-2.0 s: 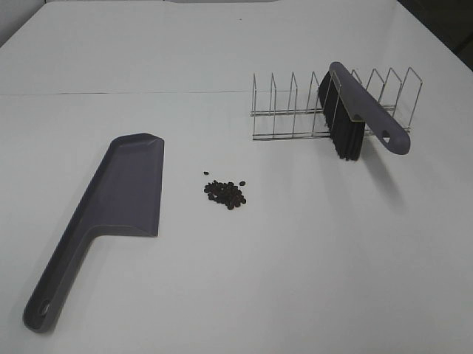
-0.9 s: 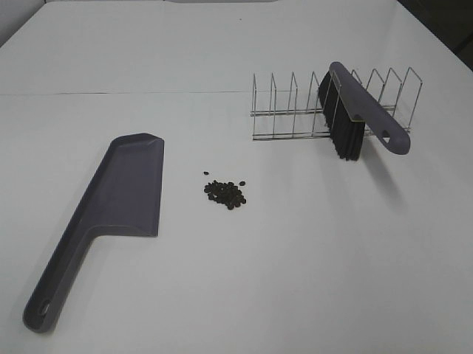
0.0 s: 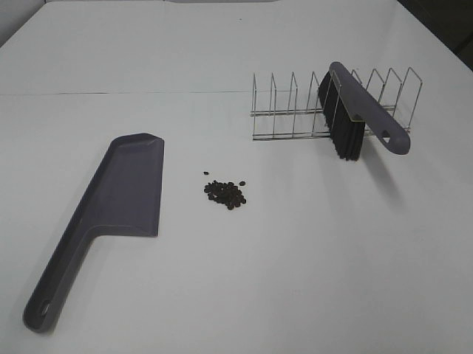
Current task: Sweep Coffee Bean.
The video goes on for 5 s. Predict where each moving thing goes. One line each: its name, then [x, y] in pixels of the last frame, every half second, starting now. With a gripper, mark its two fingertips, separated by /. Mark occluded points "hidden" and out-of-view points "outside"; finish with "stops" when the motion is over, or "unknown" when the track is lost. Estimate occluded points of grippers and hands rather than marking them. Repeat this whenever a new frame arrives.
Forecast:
purple-grey dustpan: [104, 216] [104, 216] [104, 216] [104, 216] [104, 216] [104, 216] [104, 216] [104, 216] [100, 217] [93, 217] [90, 206]
left gripper: outside outside outside outside outside [75, 229]/[35, 223] [81, 238]/[41, 233] [89, 252]/[48, 248] [85, 260]/[50, 254] [71, 260]/[47, 251] [68, 250]/[43, 242]

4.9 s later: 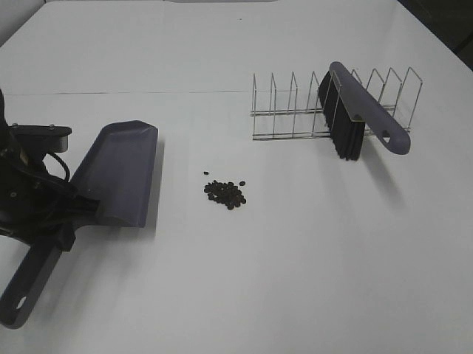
purple-grey dustpan: [90, 206] [90, 206] [89, 207] [89, 209] [87, 212] [83, 217] stops
purple-grey brush with black bristles: [358, 114] [358, 114] [358, 114] [358, 114] [358, 114] [358, 114] [358, 114] [357, 114] [353, 113] [361, 110] [369, 106]
left gripper: [68, 250]/[43, 242] [69, 249]/[43, 241] [67, 251]/[41, 243] [66, 253]/[40, 245] [63, 256]/[38, 247] [57, 259]/[32, 249] stops
right gripper: outside outside outside [385, 60]/[452, 61] [344, 83]/[401, 90] [338, 100]/[384, 103] [335, 111]/[377, 111] [339, 119]/[371, 117] [340, 119]/[365, 117] [346, 114]/[372, 111] [353, 109]/[379, 105]

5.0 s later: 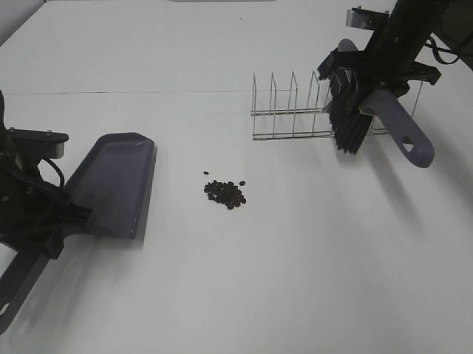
purple-grey dustpan: [80, 216] [86, 220] [93, 222] [110, 218] [119, 215] stops
purple-grey brush with black bristles: [369, 106] [366, 104] [366, 107] [375, 146] [361, 171] [306, 187] [226, 207] [211, 194] [205, 175] [225, 144] [286, 159]
pile of coffee beans: [225, 193] [225, 193] [225, 193] [225, 193] [225, 193] [225, 193] hidden hidden [144, 211] stops
left gripper: [55, 258]/[30, 249] [63, 263]/[38, 254] [72, 266]/[47, 257] [88, 261]/[64, 251] [96, 257]/[72, 248] stops
right gripper: [353, 109]/[379, 105] [346, 110]/[376, 104] [342, 116]/[375, 108] [353, 154]/[384, 147] [342, 182]/[371, 174] [288, 201]/[316, 193] [209, 220]/[235, 213] [194, 209]/[221, 202] [190, 193]/[216, 186] [213, 159]/[240, 151] [273, 174]/[299, 166]

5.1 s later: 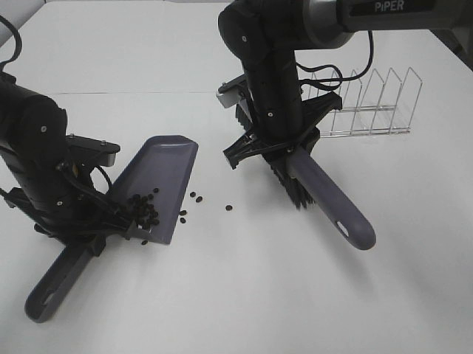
purple-grey brush with black bristles: [296, 162] [235, 205] [182, 194] [167, 168] [202, 146] [220, 173] [183, 203] [183, 195] [217, 167] [227, 159] [222, 161]
pile of coffee beans: [144, 211] [144, 211] [132, 209] [125, 207] [123, 206] [125, 204] hidden hidden [127, 201] stops
left gripper: [98, 256]/[73, 246] [98, 256]/[73, 246] [98, 256]/[73, 246] [98, 256]/[73, 246] [98, 256]/[73, 246] [99, 254]/[76, 244] [101, 251]/[77, 242] stops
right gripper: [282, 178]/[308, 170] [221, 219]/[247, 211] [164, 202]/[192, 198] [150, 177]/[178, 172] [188, 157]/[217, 150] [207, 184]/[234, 176] [166, 214]/[194, 209] [166, 207]/[194, 201] [203, 182]/[230, 174] [214, 177]/[241, 168] [208, 180]/[236, 171]

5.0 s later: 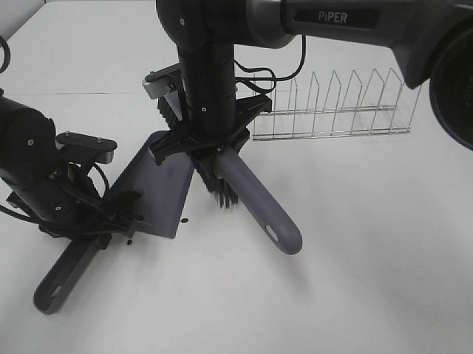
purple-grey dustpan: [127, 209] [121, 221] stops
purple-grey brush with black bristles: [222, 161] [220, 156] [215, 174] [211, 194] [168, 209] [161, 177] [191, 140] [242, 110] [277, 174] [231, 207] [171, 202]
pile of coffee beans: [126, 202] [121, 212] [121, 213] [121, 214] hidden [119, 215] stops
left gripper: [103, 249]/[80, 240] [97, 262]/[73, 253] stops
right gripper: [208, 180]/[236, 171] [206, 174]/[234, 166] [200, 189]/[228, 181] [194, 204]/[221, 197] [150, 225]/[178, 219] [147, 191]/[176, 183] [177, 155]/[208, 146] [225, 124]/[257, 117] [259, 188]/[290, 180] [215, 217]/[243, 211] [154, 209]/[183, 205]

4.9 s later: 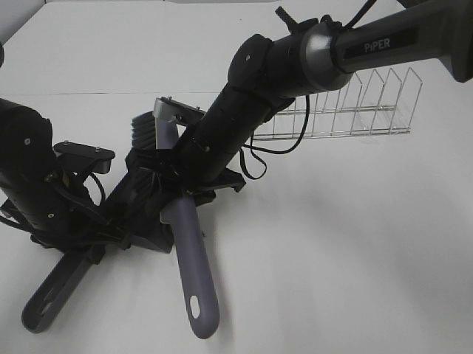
purple-grey brush with black bristles: [169, 208] [187, 165] [255, 153] [352, 162] [401, 169] [400, 162] [386, 151] [371, 139] [363, 130] [360, 125] [360, 126]
right gripper: [152, 214]/[181, 210] [169, 177]/[199, 171] [238, 169]/[270, 161] [330, 176]/[363, 169] [382, 181]/[415, 173] [383, 173]/[415, 166] [369, 161]/[400, 155] [356, 149]/[385, 145] [347, 140]/[375, 135] [343, 135]/[371, 131] [335, 120]/[375, 116]

